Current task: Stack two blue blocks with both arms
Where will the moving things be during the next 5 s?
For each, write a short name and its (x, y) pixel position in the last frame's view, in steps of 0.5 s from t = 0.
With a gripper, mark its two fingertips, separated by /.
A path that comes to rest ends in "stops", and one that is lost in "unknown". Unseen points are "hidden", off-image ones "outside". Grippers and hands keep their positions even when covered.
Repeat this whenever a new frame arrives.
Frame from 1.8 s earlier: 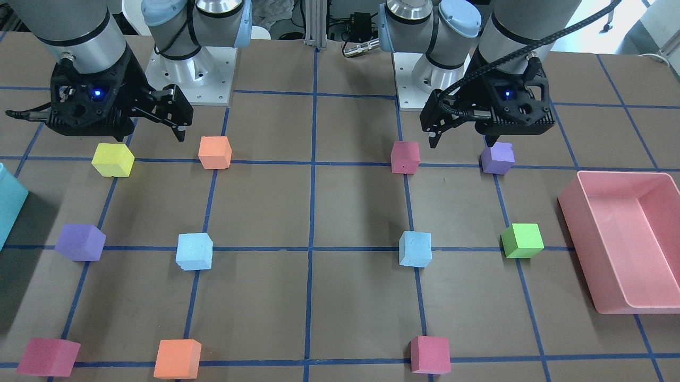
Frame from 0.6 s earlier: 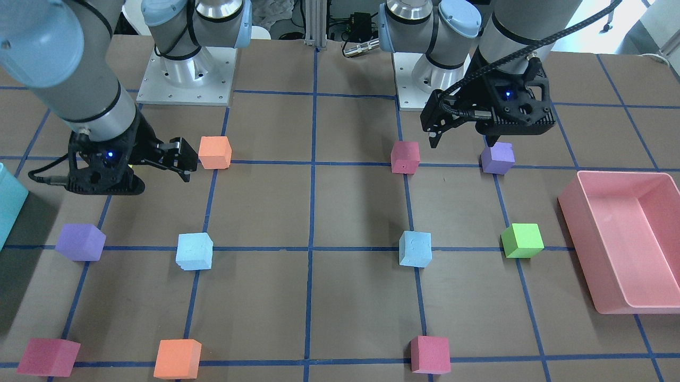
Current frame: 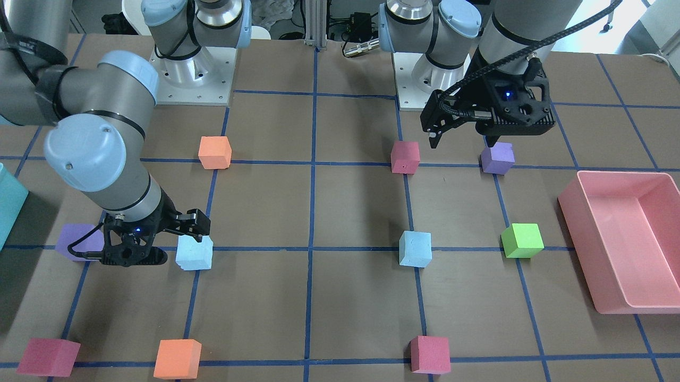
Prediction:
light blue block: (194, 251) (194, 251) (194, 251) (194, 256) (207, 265) (242, 274) (278, 284) (295, 289) (297, 291) stops
robot's right gripper: (199, 237)/(153, 237) (210, 247)/(168, 248) (213, 248)/(173, 249) (206, 252)/(183, 253) (210, 264)/(189, 265) (258, 282)/(236, 282) (299, 286)/(278, 284) (309, 288)/(288, 286) (313, 291)/(293, 289) (315, 291)/(292, 289) (323, 292)/(283, 288)

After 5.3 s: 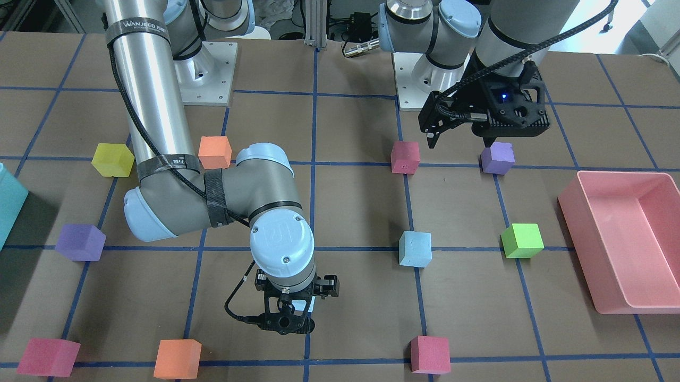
robot's left gripper: (483, 142)/(432, 143) (481, 150)/(431, 150) (465, 190)/(419, 190) (451, 220)/(411, 221) (443, 241)/(404, 241) (435, 245)/(401, 245) (428, 252)/(405, 251) (396, 260)/(374, 259) (346, 270)/(322, 269) (313, 284)/(289, 283) (313, 278)/(290, 277)
robot's right gripper: (321, 293)/(279, 289) (274, 286)/(227, 279) (203, 241)/(149, 238) (173, 168)/(116, 168) (177, 151)/(120, 146) (180, 149)/(122, 144) stops

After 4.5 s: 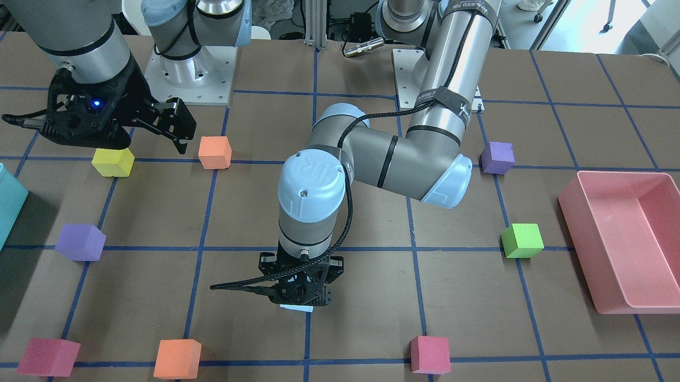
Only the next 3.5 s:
robot's left gripper: (314, 284)/(290, 283) (313, 278)/(290, 277) (318, 277)/(286, 275) (325, 273)/(280, 271) (356, 235)/(305, 235) (397, 158)/(346, 159) (425, 138)/(376, 138) (476, 147)/(426, 150)

